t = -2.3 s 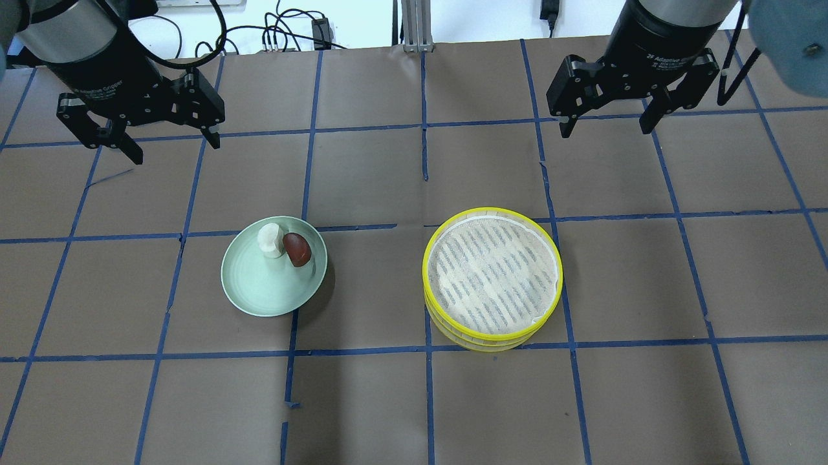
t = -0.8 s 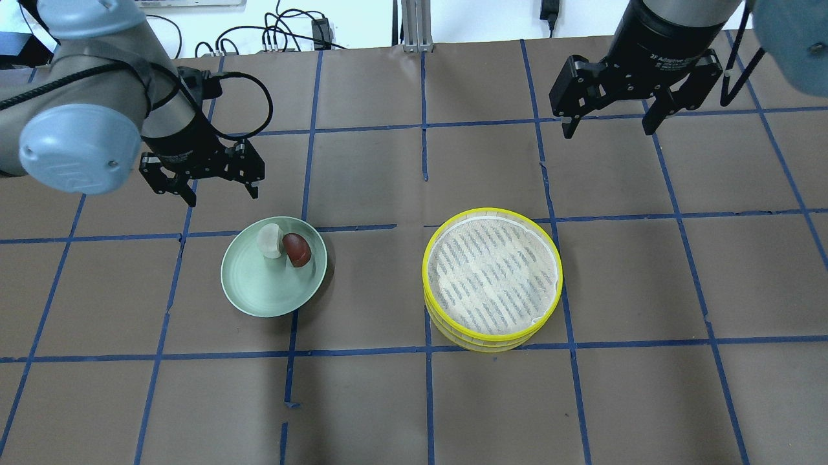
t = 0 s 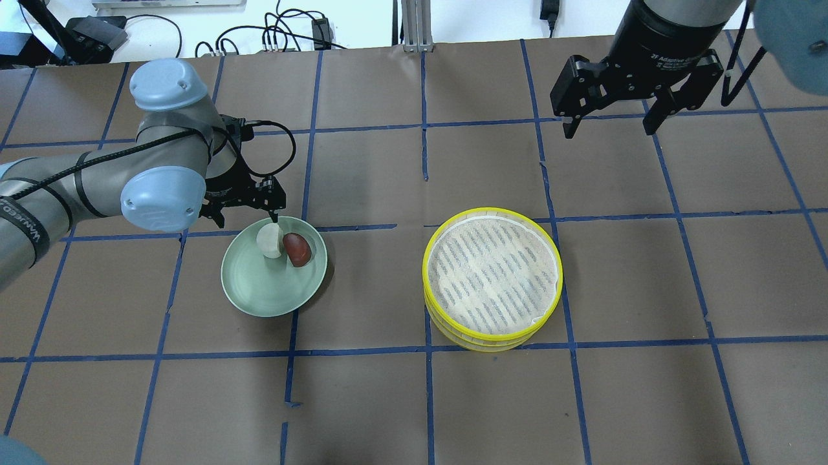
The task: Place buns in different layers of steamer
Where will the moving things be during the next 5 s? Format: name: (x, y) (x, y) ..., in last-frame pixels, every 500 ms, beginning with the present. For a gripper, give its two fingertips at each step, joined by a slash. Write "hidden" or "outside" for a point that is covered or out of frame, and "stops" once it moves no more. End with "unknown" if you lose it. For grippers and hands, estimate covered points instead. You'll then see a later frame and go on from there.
white bun: (270, 240) (268, 241) (265, 241) (250, 223) (235, 206) (229, 191) (267, 191) (304, 191) (356, 193) (423, 210) (465, 229)
yellow-rimmed steamer layer: (493, 274) (493, 274) (493, 274) (493, 274) (493, 274) (497, 271) (520, 255) (544, 240) (582, 225) (620, 218) (626, 220)
robot's left gripper: (225, 224)/(274, 219) (234, 237)/(281, 232) (247, 239)/(275, 236) (263, 233)/(267, 233) (245, 211)/(248, 211) (215, 183)/(218, 182) (239, 180)/(241, 180) (281, 179)/(284, 179) (351, 186)/(353, 185) (417, 204)/(419, 203) (462, 231)/(470, 223)
robot's right gripper: (571, 130)/(644, 128) (570, 142)/(642, 139) (560, 167)/(627, 162) (539, 219)/(595, 215) (538, 248)/(587, 245) (550, 254)/(573, 252) (560, 253)/(565, 252) (576, 240)/(582, 239) (659, 208)/(665, 208) (699, 205)/(704, 206) (701, 207)/(707, 207)

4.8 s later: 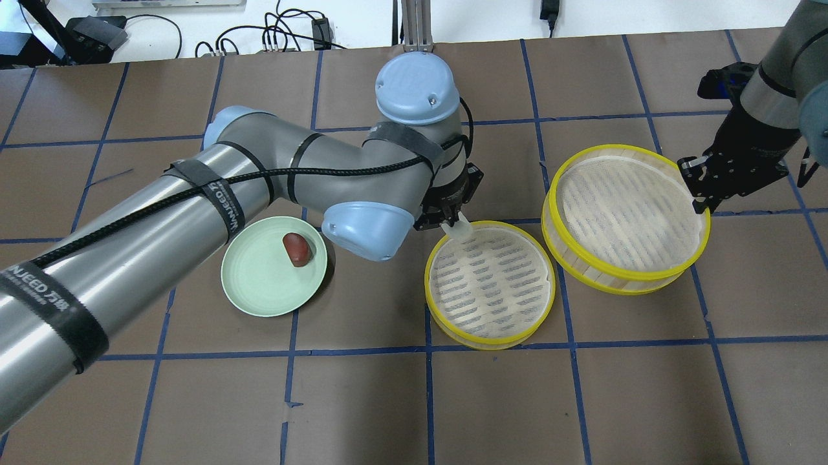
white bun: (457, 227) (479, 231) (496, 236) (500, 243) (505, 249) hidden hidden hidden hidden hidden hidden
yellow-rimmed steamer layer: (626, 218) (627, 223) (622, 226) (603, 228) (583, 229) (531, 247) (496, 261) (494, 268) stops
robot's left gripper: (450, 220)/(452, 219) (460, 245)/(488, 218) (448, 269)/(487, 236) (437, 279)/(478, 248) (374, 217)/(424, 201) (297, 191)/(349, 188) (286, 231)/(333, 231) (265, 235)/(312, 235) (269, 241)/(315, 241) (272, 244)/(311, 243) (286, 247)/(297, 246)
robot's right gripper: (700, 206)/(706, 206) (703, 209)/(709, 209) (702, 214)/(708, 214) (689, 213)/(695, 213) (654, 210)/(660, 210) (580, 220)/(585, 220) (561, 239)/(566, 239) (558, 245)/(563, 244) (559, 250)/(564, 249) (560, 253)/(565, 252) (548, 250)/(585, 243)

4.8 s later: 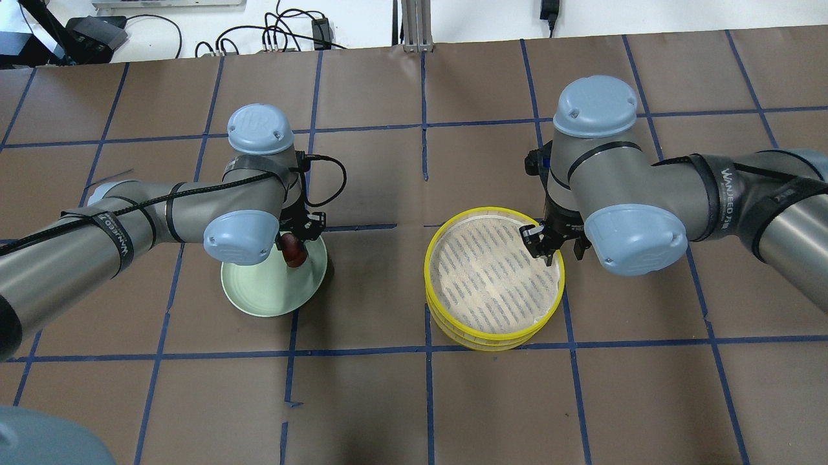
reddish-brown bun: (294, 251) (288, 238) (283, 226) (338, 208) (435, 219) (471, 238) (507, 257) (515, 261) stops
robot's left gripper: (281, 246)/(302, 246) (288, 240)/(291, 240) (280, 218)/(283, 218) (331, 202)/(334, 201) (428, 212)/(431, 210) (479, 234)/(488, 227) (458, 235)/(504, 212) (313, 168)/(368, 160) (165, 157)/(226, 142) (152, 168)/(216, 151) (179, 175)/(243, 162)
robot's right gripper: (554, 254)/(576, 250) (546, 216)/(602, 207) (567, 134)/(639, 132) (589, 127)/(666, 125) (598, 131)/(676, 128) (598, 133)/(676, 130) (597, 135)/(676, 132) stops

